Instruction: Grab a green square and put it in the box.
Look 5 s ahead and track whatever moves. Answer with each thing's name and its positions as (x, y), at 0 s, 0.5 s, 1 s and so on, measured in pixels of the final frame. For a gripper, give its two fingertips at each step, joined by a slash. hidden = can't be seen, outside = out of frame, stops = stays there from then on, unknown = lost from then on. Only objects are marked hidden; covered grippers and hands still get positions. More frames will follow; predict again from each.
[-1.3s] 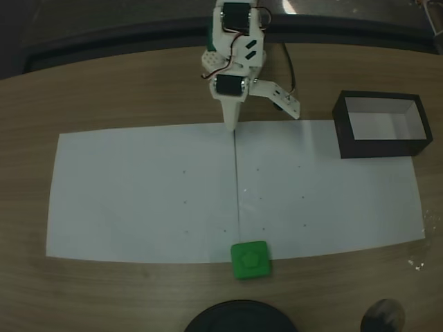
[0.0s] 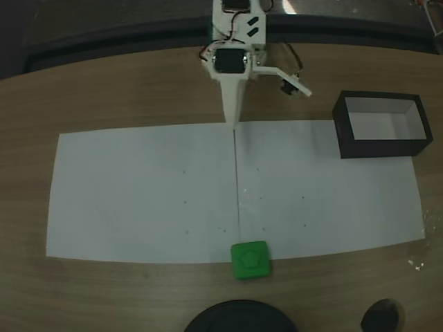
green cube: (251, 260) (251, 260) (251, 260) (251, 260) (251, 257) (347, 195) (408, 144) (400, 125) (393, 107) (388, 102) (398, 115)
white robot gripper: (233, 127)/(233, 129) (264, 169)/(265, 173) (262, 223)/(266, 251) (260, 239)/(265, 279) (259, 243)/(264, 279) (347, 178)/(371, 200) (401, 126)/(436, 139) (393, 111)/(425, 121) (384, 95)/(413, 102) (379, 92)/(406, 97) (377, 94)/(411, 99)

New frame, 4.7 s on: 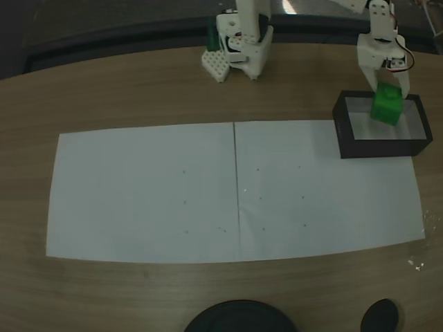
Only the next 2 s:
green cube: (387, 104) (406, 123) stops
white robot gripper: (377, 93)/(404, 98) (377, 94)/(416, 100) (334, 75)/(338, 74) outside (196, 73)/(194, 72)

